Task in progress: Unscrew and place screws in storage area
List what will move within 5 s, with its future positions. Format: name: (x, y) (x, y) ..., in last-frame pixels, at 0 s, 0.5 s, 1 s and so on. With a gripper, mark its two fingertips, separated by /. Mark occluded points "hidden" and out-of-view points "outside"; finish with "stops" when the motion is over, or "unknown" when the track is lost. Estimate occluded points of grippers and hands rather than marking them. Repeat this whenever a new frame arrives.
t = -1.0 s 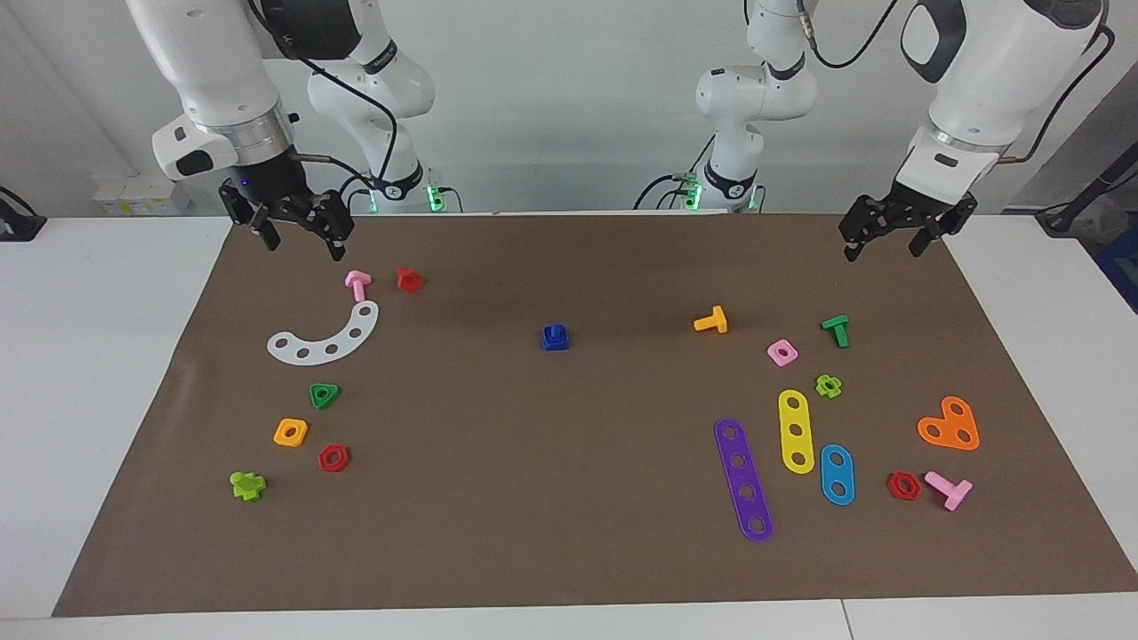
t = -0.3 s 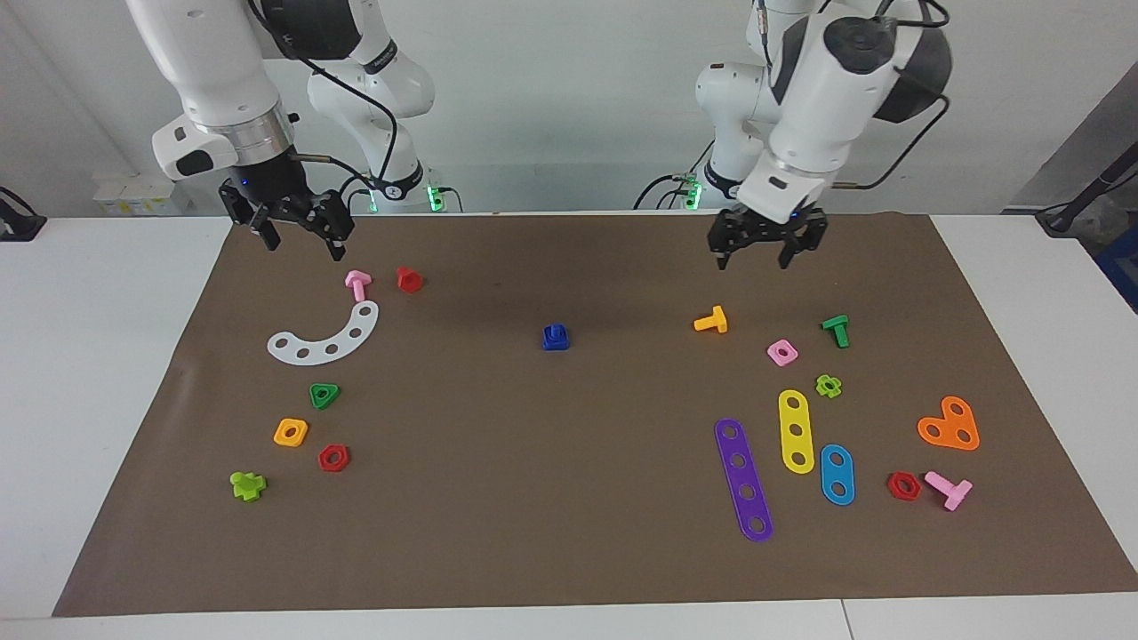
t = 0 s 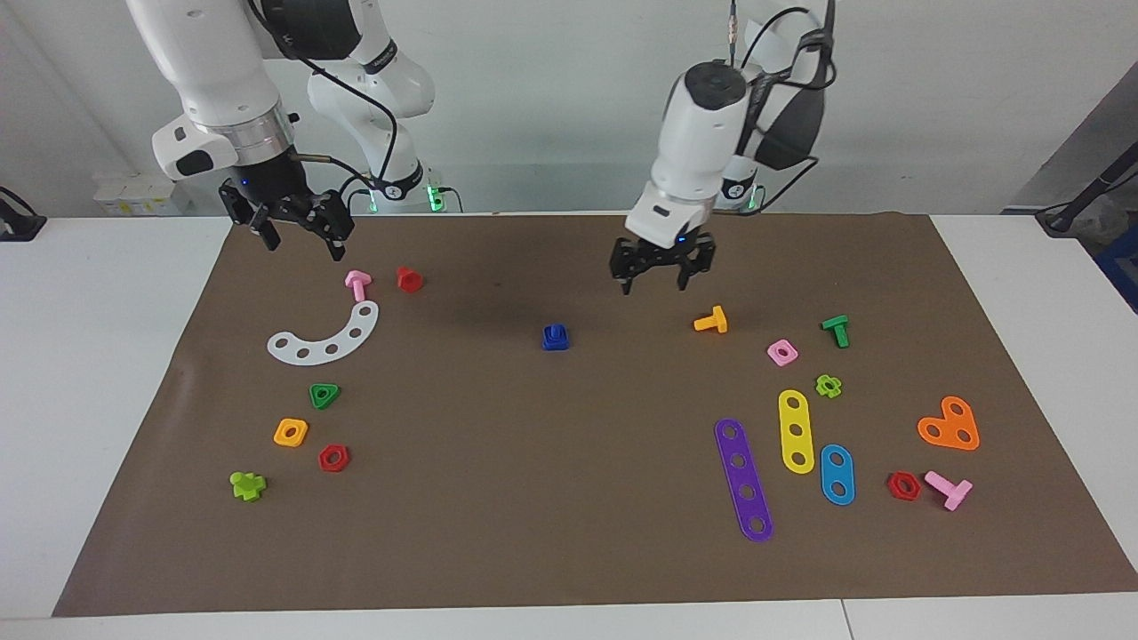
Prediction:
blue square nut: (555, 338) (555, 338) (555, 338) (557, 338) (562, 335) (589, 343) hidden (711, 374) stops
robot's left gripper: (616, 295)/(666, 291) (542, 346)/(584, 342) (536, 348)/(570, 346) (540, 345)/(573, 344) (547, 346)/(569, 345) (578, 351)/(602, 349) (681, 371)/(705, 375) (705, 370)/(739, 379) (771, 363)/(820, 371) (872, 320)/(924, 325) (893, 255)/(952, 257)
robot's right gripper: (276, 246)/(337, 256) (276, 246)/(337, 256) (276, 246)/(337, 256) (276, 246)/(337, 256) (276, 246)/(337, 256) (276, 245)/(336, 256) (288, 247)/(349, 255) (407, 280)/(463, 288) (508, 320)/(559, 326) (532, 335)/(573, 337) (548, 338)/(580, 339)

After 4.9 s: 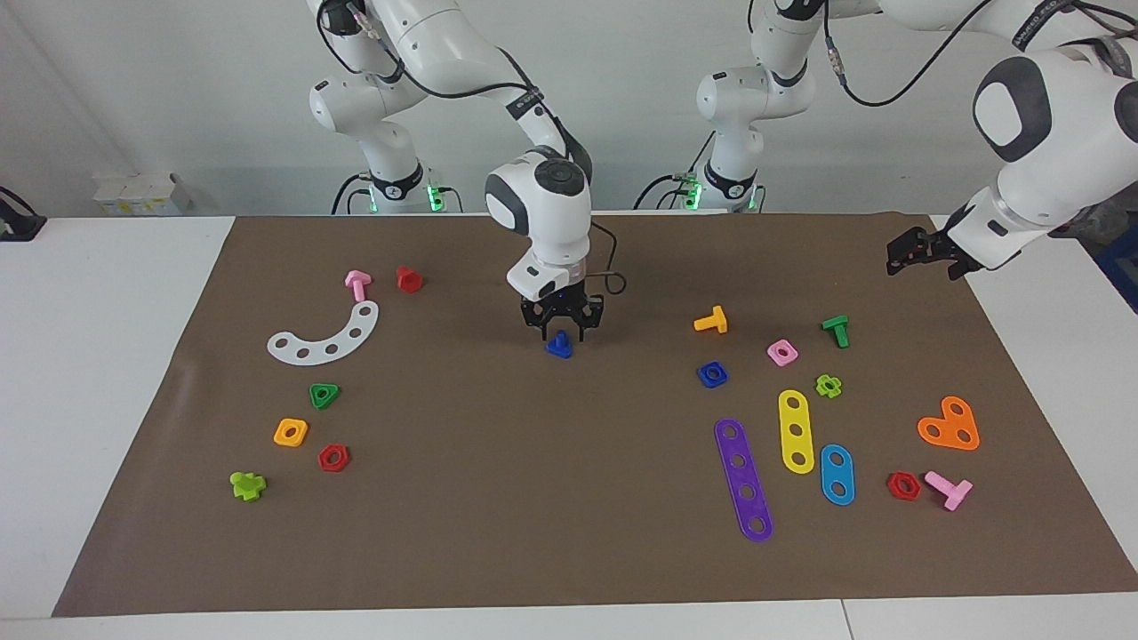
blue screw: (560, 345) (560, 345) (558, 347) (494, 362) (402, 382) (367, 391) stops
robot's left gripper: (895, 269)/(952, 272) (889, 224)/(952, 227) (885, 181)/(950, 184) (892, 202)/(958, 205) (893, 204)/(960, 208) (903, 236)/(970, 240) (892, 233)/(957, 237) (893, 229)/(957, 233) (890, 224)/(954, 228) stops
robot's right gripper: (545, 338)/(579, 339) (553, 340)/(572, 340) (555, 342)/(564, 342) (488, 353)/(498, 355) (390, 379)/(401, 380) (355, 386)/(365, 386) (358, 389)/(369, 389) (347, 389)/(380, 389) (306, 364)/(361, 365) (253, 309)/(315, 313) (236, 252)/(303, 257)

